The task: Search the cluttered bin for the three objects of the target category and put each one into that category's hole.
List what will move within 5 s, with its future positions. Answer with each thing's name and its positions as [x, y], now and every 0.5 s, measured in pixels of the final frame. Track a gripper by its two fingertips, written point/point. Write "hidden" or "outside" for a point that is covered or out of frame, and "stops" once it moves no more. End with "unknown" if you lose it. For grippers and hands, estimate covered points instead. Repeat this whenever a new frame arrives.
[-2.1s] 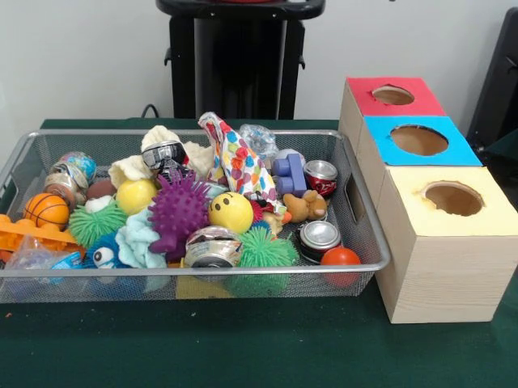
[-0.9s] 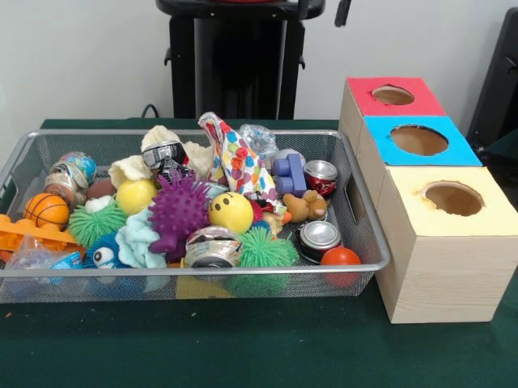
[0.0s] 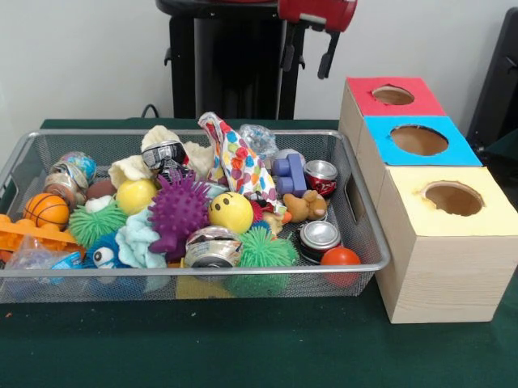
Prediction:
gripper: [314, 74]/[287, 68] [307, 97]/[281, 90] [300, 119]/[275, 113] [294, 136]/[270, 131] [294, 140]/[270, 134] [296, 152]/[272, 146] [296, 162]/[272, 156] [297, 163]/[273, 157] [297, 162]/[272, 156] [292, 156]/[265, 149] [302, 163]/[272, 156]

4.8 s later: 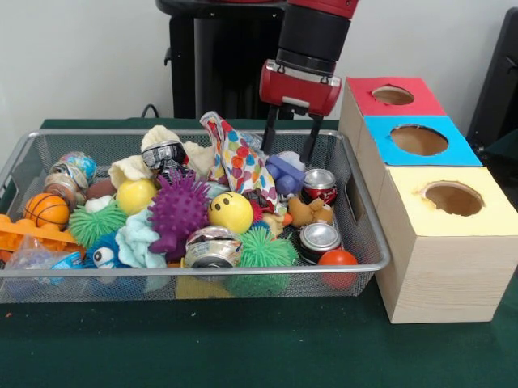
gripper: [296, 159]/[267, 152] [315, 174]/[285, 167] [325, 190]/[296, 183] [322, 201]/[295, 195] [322, 209]/[296, 203] [322, 209]/[295, 203] [321, 210]/[294, 203] [317, 214]/[289, 206] [296, 211]/[271, 200] [283, 202]/[262, 190] [281, 205]/[261, 192]

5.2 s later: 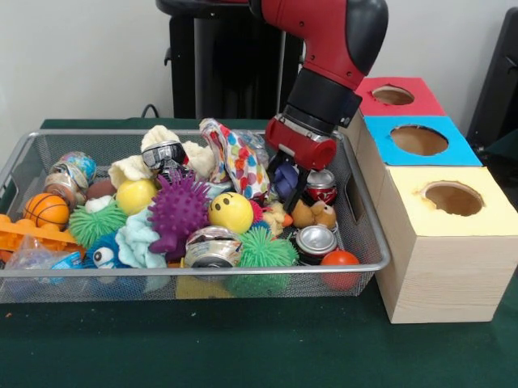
brown plush bear: [313, 215] [313, 215] [314, 215] [314, 216] [314, 216] [315, 216] [315, 216] [319, 216] [323, 217] stops
purple toy block: [287, 179] [293, 184] [296, 186] [296, 186] [295, 187] [295, 188] [295, 188] [301, 190] [310, 192] [313, 194] [313, 195]
gripper: [280, 205]/[262, 193] [282, 206]/[264, 193] [287, 206]/[269, 193] [286, 206]/[269, 193] [283, 212]/[265, 200] [281, 214]/[263, 202] [281, 215]/[263, 202] [288, 220]/[271, 208] [301, 219]/[286, 206] [305, 223]/[289, 209] [308, 226]/[292, 213]

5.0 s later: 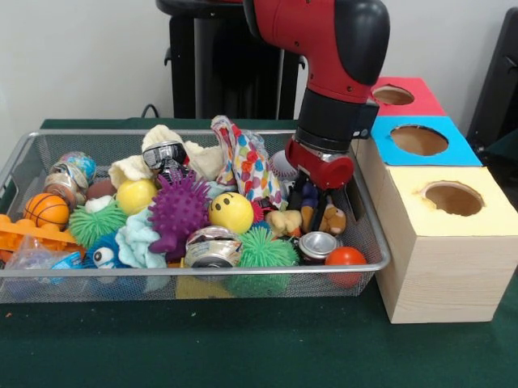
brown plush bear: [324, 219] [324, 221] [323, 218] [325, 217] [332, 202] [341, 184] [341, 177] [359, 136] [393, 85] [411, 49] [417, 21]
yellow plush duck: [283, 223] [284, 224] [284, 225] [285, 225] [292, 202] [306, 173] [308, 161] [333, 112] [355, 85] [365, 67] [370, 42]
purple toy block: [313, 195] [314, 196] [312, 192] [312, 192] [313, 172] [320, 162] [324, 155] [326, 157] [319, 163] stops
gripper: [307, 225]/[291, 212] [312, 227]/[296, 215] [305, 221]/[305, 221] [307, 220]/[307, 220] [322, 192]/[322, 192] [334, 177]/[334, 176] [335, 168]/[335, 168] [358, 130]/[358, 130] [381, 73]/[381, 73] [401, 40]/[401, 40] [397, 20]/[397, 20]

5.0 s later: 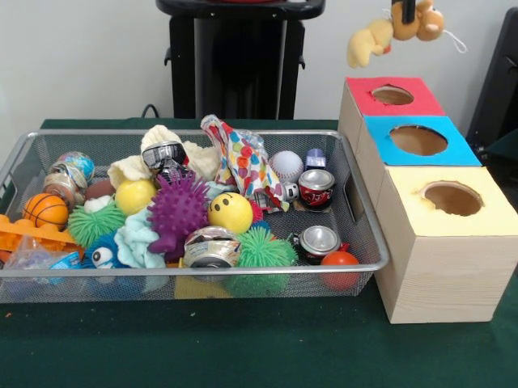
brown plush bear: [417, 21] [410, 37] [423, 56] [428, 56] [417, 59] [417, 62] [424, 64] [436, 67] [435, 70] [428, 74] [425, 77]
yellow plush duck: [370, 42] [364, 55] [379, 73] [386, 73] [376, 76] [377, 77] [385, 75] [400, 70] [396, 72] [386, 81] [382, 85]
gripper: [397, 20]/[397, 20] [388, 37]/[388, 37] [406, 55]/[406, 55] [412, 54]/[412, 54] [398, 59]/[398, 59] [398, 61]/[397, 61] [409, 63]/[409, 63] [423, 68]/[423, 68] [421, 72]/[421, 72] [410, 75]/[410, 75] [409, 78]/[409, 78]

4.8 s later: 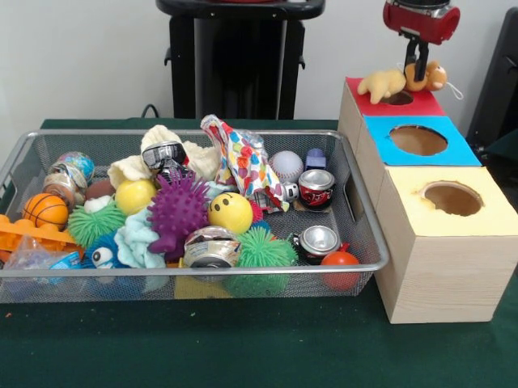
brown plush bear: [425, 77] [425, 77] [425, 77] [424, 77] [416, 82] [413, 83] [415, 81] stops
yellow plush duck: [382, 85] [382, 85] [382, 85] [381, 85] [372, 87] [370, 88] [373, 88] stops
gripper: [409, 77]/[409, 77] [409, 78]/[409, 78] [409, 78]/[409, 78] [408, 78]/[408, 78] [397, 83]/[397, 83] [397, 84]/[397, 84] [401, 82]/[401, 82] [413, 86]/[391, 78] stops

